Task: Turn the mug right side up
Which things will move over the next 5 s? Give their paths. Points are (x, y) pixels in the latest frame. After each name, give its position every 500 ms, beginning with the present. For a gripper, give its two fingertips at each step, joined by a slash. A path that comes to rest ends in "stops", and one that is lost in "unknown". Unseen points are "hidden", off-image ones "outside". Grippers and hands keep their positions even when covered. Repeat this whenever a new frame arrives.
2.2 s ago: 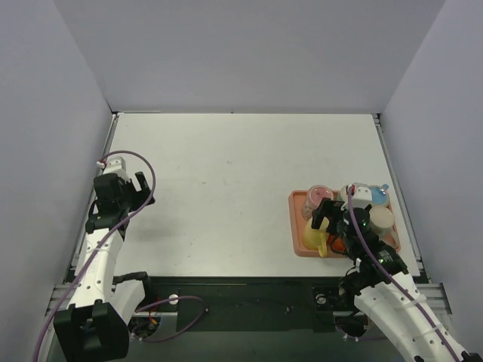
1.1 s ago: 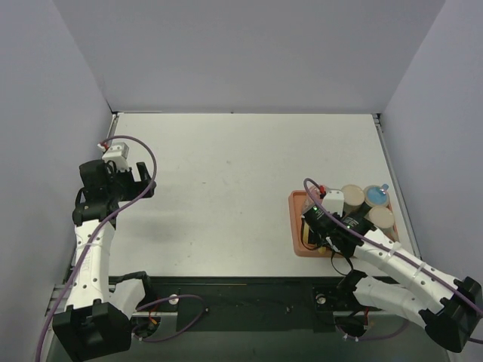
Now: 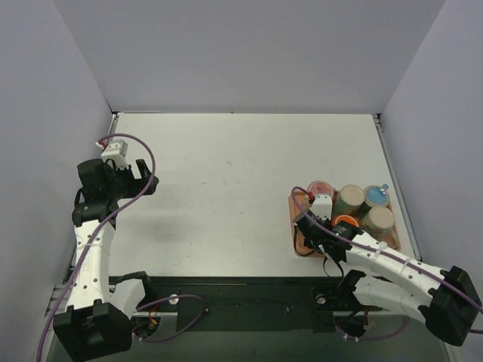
yellow mug: hidden hidden (278, 176) (228, 154) (199, 151) (167, 167) (132, 187) (114, 195) stops
robot's left gripper: (133, 181)/(157, 179) (152, 180)/(168, 178) (185, 170)/(192, 168) (188, 152)/(186, 146) (186, 150)/(185, 149) (185, 165)/(185, 165) (144, 190)/(144, 190) (123, 193)/(123, 193) (117, 189)/(132, 192) (108, 158)/(133, 163) (123, 159)/(146, 165)
robot's right gripper: (309, 237)/(312, 237) (305, 231)/(306, 231) (277, 196)/(278, 195) (221, 170)/(222, 170) (202, 171)/(203, 171) (213, 178)/(225, 177) (240, 191)/(254, 189) (250, 196)/(264, 193) (259, 194)/(284, 191) (326, 202)/(350, 209) (340, 234)/(356, 243)

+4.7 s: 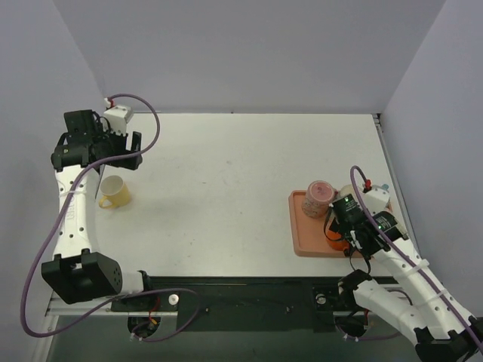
orange mug: (341, 237) hidden hidden hidden (321, 212) (297, 192) (246, 159) (216, 146) (181, 166) (133, 225) (120, 228)
robot's left gripper: (117, 154)/(141, 160) (124, 159)/(147, 165) (126, 159)/(148, 165) (133, 157)/(154, 162) (170, 157)/(185, 163) (198, 164)/(204, 169) (210, 160)/(207, 163) (207, 154)/(207, 154) (190, 153)/(190, 153) (133, 239)/(135, 240) (119, 238)/(120, 239)
robot's right gripper: (340, 226)/(360, 236) (332, 236)/(347, 244) (325, 234)/(336, 238) (322, 235)/(324, 235) (317, 229)/(319, 230) (302, 218)/(303, 218) (240, 176)/(241, 176) (219, 170)/(220, 170) (248, 177)/(267, 176) (263, 190)/(284, 188) (260, 192)/(281, 189)

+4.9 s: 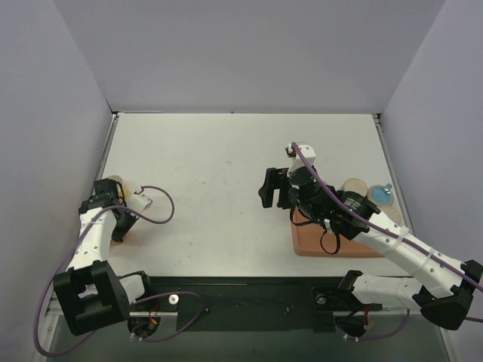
cream patterned mug: (381, 225) (381, 225) hidden (381, 225) (381, 225) (381, 225) (377, 230) (374, 232) (369, 233) (359, 236) (353, 236)
robot's left gripper: (118, 240)/(119, 241) (124, 234)/(127, 237) (117, 214)/(128, 228) (135, 200)/(147, 215) (144, 204)/(155, 220) (145, 206)/(156, 222) (148, 205)/(159, 221) (150, 204)/(160, 221) (152, 199)/(162, 216) (156, 195)/(166, 212) (163, 189)/(174, 205)
robot's right gripper: (260, 192)/(281, 189) (272, 190)/(293, 188) (329, 193)/(352, 202) (393, 206)/(412, 232) (406, 227)/(405, 251) (404, 226)/(398, 243) (395, 232)/(393, 236) (393, 229)/(392, 232) (389, 224)/(388, 227) (375, 219)/(376, 222) (363, 217)/(364, 218)

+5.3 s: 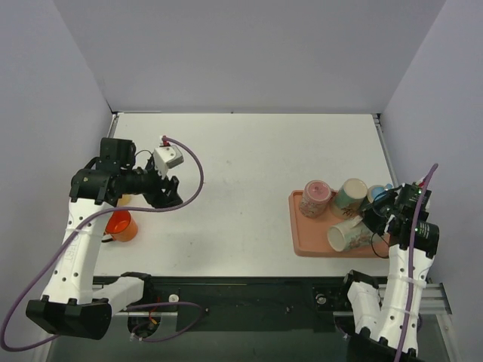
cream patterned mug: (350, 235) (336, 232) (296, 224) (264, 219) (259, 222) (234, 209) (194, 196) (152, 190) (145, 189) stops
robot's left gripper: (172, 186)/(183, 202) (194, 187)/(202, 201) (221, 192)/(223, 209) (242, 196)/(237, 213) (245, 207)/(242, 214) (239, 204)/(239, 204) (173, 187)/(173, 187) (149, 185)/(150, 186) (151, 185)/(152, 185) (153, 184)/(158, 185) (146, 157)/(161, 161)
robot's right gripper: (357, 211)/(358, 212) (336, 209)/(337, 210) (288, 209)/(288, 209) (253, 213)/(253, 212) (249, 220)/(249, 219) (260, 205)/(268, 197) (273, 192)/(298, 187) (281, 190)/(307, 187) (300, 183)/(327, 188) (350, 183)/(369, 203) (343, 175)/(351, 197)

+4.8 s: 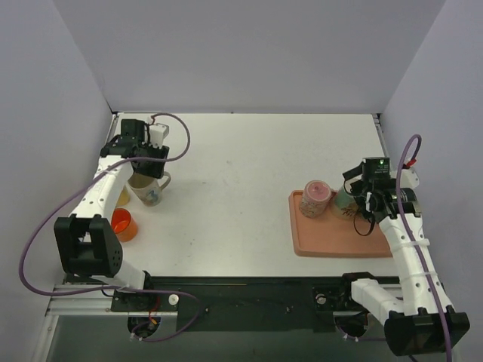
pink patterned mug: (315, 198) (315, 198) (310, 198) (310, 200) (310, 201) (308, 201) (309, 212) (313, 219) (316, 221) (319, 222) (320, 224)
robot's left gripper: (148, 171)/(163, 175) (147, 152)/(163, 157) (150, 152)/(166, 157) (153, 154)/(169, 159) (155, 155)/(171, 160) (158, 155)/(173, 160) (167, 156)/(182, 162) (176, 156)/(190, 163) stops
robot's right gripper: (348, 178)/(360, 201) (330, 176)/(338, 196) (316, 180)/(324, 196) (322, 183)/(328, 201) (325, 187)/(327, 195) (321, 185)/(321, 186) (315, 191)/(315, 192) (311, 195)/(311, 195) (311, 198)/(311, 198) (305, 200)/(307, 201) (304, 202)/(306, 204)

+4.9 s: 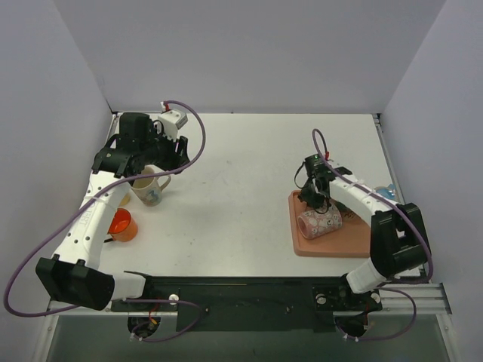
pink patterned mug: (320, 222) (319, 228) (319, 231) (319, 226) (309, 223) (294, 216) (291, 218) (288, 221) (250, 209) (187, 209) (158, 221)
robot's left gripper: (176, 156)/(190, 163) (176, 156)/(190, 163) (190, 156)/(202, 165) (205, 160)/(215, 171) (218, 171)/(224, 185) (241, 191)/(240, 213) (273, 190)/(270, 211) (281, 212)/(278, 221) (260, 209)/(260, 210) (176, 213)/(178, 213) (161, 220)/(162, 221)
robot's right gripper: (303, 201)/(307, 203) (302, 205)/(302, 205) (302, 211)/(302, 211) (300, 213)/(300, 213) (290, 216)/(290, 216) (281, 215)/(281, 215) (281, 218)/(281, 218) (281, 222)/(281, 222) (284, 213)/(291, 204) (294, 198)/(319, 193) (316, 183)/(344, 189)

